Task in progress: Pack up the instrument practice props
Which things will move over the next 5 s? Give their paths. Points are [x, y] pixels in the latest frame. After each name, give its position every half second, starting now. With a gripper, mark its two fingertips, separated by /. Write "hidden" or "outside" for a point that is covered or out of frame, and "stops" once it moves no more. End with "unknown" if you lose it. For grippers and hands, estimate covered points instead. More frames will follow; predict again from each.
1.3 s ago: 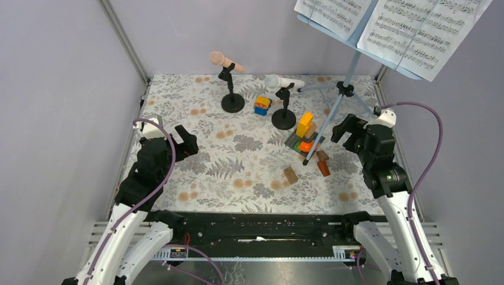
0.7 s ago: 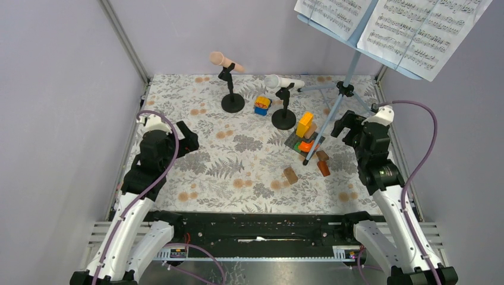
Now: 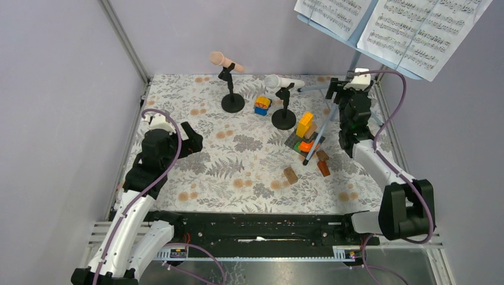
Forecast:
light blue tripod music stand: [364, 61] [370, 66] [375, 71] [381, 75] [392, 74] [402, 71] [413, 69] [403, 68] [387, 70] [346, 77] [285, 90]
sheet music page: [337, 5] [342, 8] [347, 12] [352, 16] [375, 16] [399, 16] [422, 16] [407, 13] [387, 15] [322, 21] [236, 40]
sheet music page: [424, 25] [430, 31] [436, 37] [442, 43] hidden hidden hidden [500, 41] [493, 35] [437, 23] [358, 21]
robot's right gripper: [334, 80]/[355, 81] [340, 64]/[357, 65] [349, 63]/[353, 64] [364, 81]/[369, 82] [376, 97]/[381, 98] [390, 84]/[397, 85] [383, 69]/[389, 69] [353, 86]/[358, 86] [342, 90]/[346, 90] [305, 93]/[309, 91] [264, 106]/[268, 103]

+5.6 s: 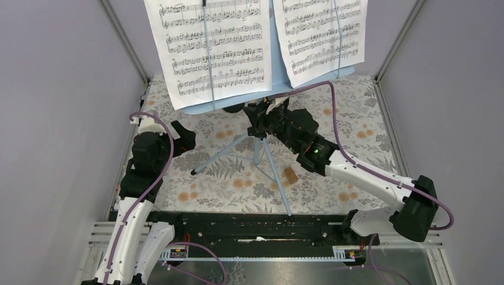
light blue tripod music stand: [258, 87] [240, 88] [254, 79] [273, 74] [286, 69] [289, 68] stops
sheet music page: [214, 43] [181, 49] [203, 38] [224, 31] [241, 26] [245, 25] stops
sheet music page: [320, 28] [285, 30] [307, 34] [328, 36] [343, 32] [346, 31] stops
robot's left gripper: [173, 140]/[193, 132] [170, 141]/[191, 132] [170, 141]/[191, 132] [169, 142]/[190, 133] [170, 142]/[191, 133] [173, 140]/[193, 132] [185, 136]/[204, 131] [167, 110]/[188, 107] [175, 74]/[194, 80] [254, 55]/[271, 70] [276, 44]/[294, 50]
robot's right gripper: [244, 106]/[248, 103] [232, 108]/[235, 105] [239, 96]/[243, 93] [257, 93]/[262, 91] [272, 86]/[276, 85] [272, 91]/[292, 85] [291, 113]/[311, 106] [322, 130]/[342, 126] [352, 117]/[371, 112] [347, 86]/[369, 83] [343, 77]/[359, 77]

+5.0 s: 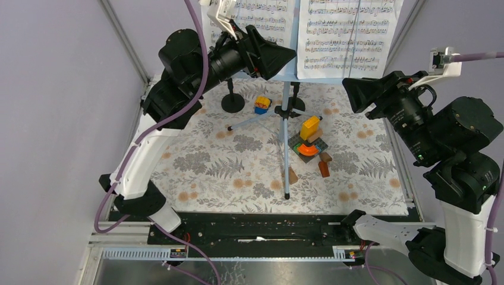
robot's left gripper: [276, 43]/[294, 49] [289, 42]/[306, 45] [300, 43]/[317, 46] [310, 34]/[324, 38] [317, 33]/[318, 33] stops
robot's right gripper: [343, 77]/[359, 77] [352, 79]/[368, 80] [354, 83]/[371, 83] [344, 79]/[357, 78] [333, 50]/[347, 52] [343, 39]/[353, 40] [349, 43]/[349, 43] [353, 54]/[353, 54] [346, 34]/[372, 36] [350, 42]/[354, 42] [354, 49]/[354, 49]

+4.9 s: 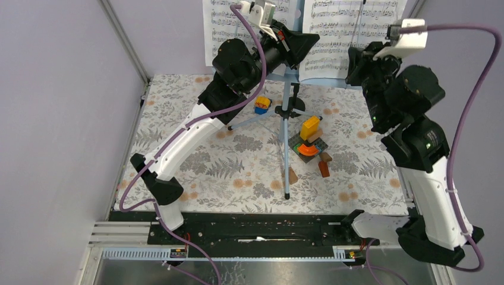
sheet music page: [351, 31] [321, 25] [170, 54] [162, 110] [172, 125] [173, 128] [176, 130] [174, 134] stops
robot's left gripper: [317, 33]/[317, 33] [302, 31]/[302, 31] [158, 74]/[158, 74] [162, 142]/[162, 142] [187, 141]/[187, 141] [169, 132]/[169, 132] [162, 144]/[168, 128] [143, 112]/[157, 95] [158, 41]/[176, 43] [220, 28]/[234, 29] [230, 23]/[240, 24]
robot's right gripper: [353, 48]/[353, 48] [351, 46]/[351, 46] [349, 45]/[352, 45] [344, 59]/[366, 57] [363, 88]/[387, 89] [341, 109]/[363, 108] [337, 117]/[360, 116] [304, 142]/[324, 137] [281, 114]/[295, 104] [286, 56]/[305, 53] [285, 46]/[303, 46]

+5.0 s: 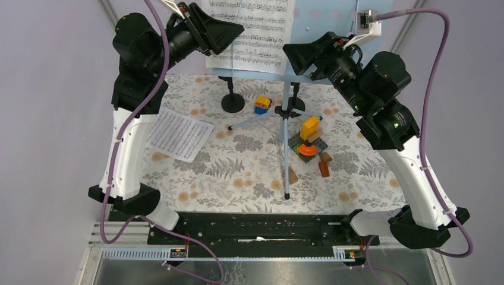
sheet music page: [247, 25] [252, 24] [252, 25] [251, 26] [261, 28] [280, 31] [304, 41] [315, 56] [295, 74] [291, 84] [288, 100]
robot's left gripper: [232, 23]/[241, 24] [241, 24]/[250, 25] [245, 24]/[247, 24] [246, 24]/[246, 24] [246, 24]/[247, 24] [240, 26]/[240, 26] [229, 29]/[244, 33] [238, 70]/[248, 81] [243, 112]/[251, 121] [253, 102]/[259, 107] [257, 108]/[257, 108]
robot's right gripper: [285, 45]/[303, 45] [287, 43]/[306, 43] [282, 39]/[298, 40] [276, 41]/[289, 39] [278, 42]/[278, 42] [291, 48]/[291, 48] [322, 71]/[322, 71] [314, 93]/[314, 93] [304, 114]/[304, 114] [304, 120]/[304, 120] [304, 128]/[305, 127]

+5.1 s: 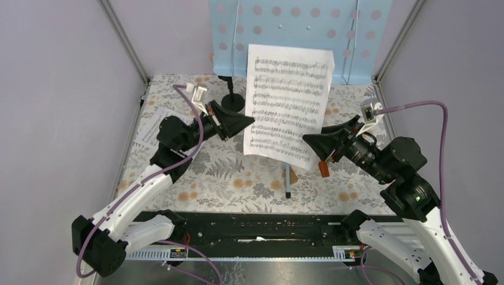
sheet music page: [287, 105] [250, 132] [202, 125] [181, 131] [177, 133] [175, 138] [169, 138] stops
robot's left gripper: [254, 117]/[254, 117] [226, 153]/[226, 153] [190, 132]/[190, 132] [171, 136]/[171, 136] [169, 149]/[172, 138] [166, 150]/[174, 133] [225, 130]/[242, 126] [262, 100]/[273, 112] [278, 88]/[285, 103] [292, 96]/[295, 103] [293, 99]/[295, 102]
robot's right gripper: [303, 134]/[310, 128] [317, 149]/[332, 145] [313, 153]/[327, 149] [310, 156]/[324, 152] [308, 157]/[324, 154] [306, 161]/[322, 159] [303, 160]/[316, 165] [301, 159]/[309, 167] [303, 160]/[312, 168] [305, 160]/[314, 168] [298, 136]/[307, 144]

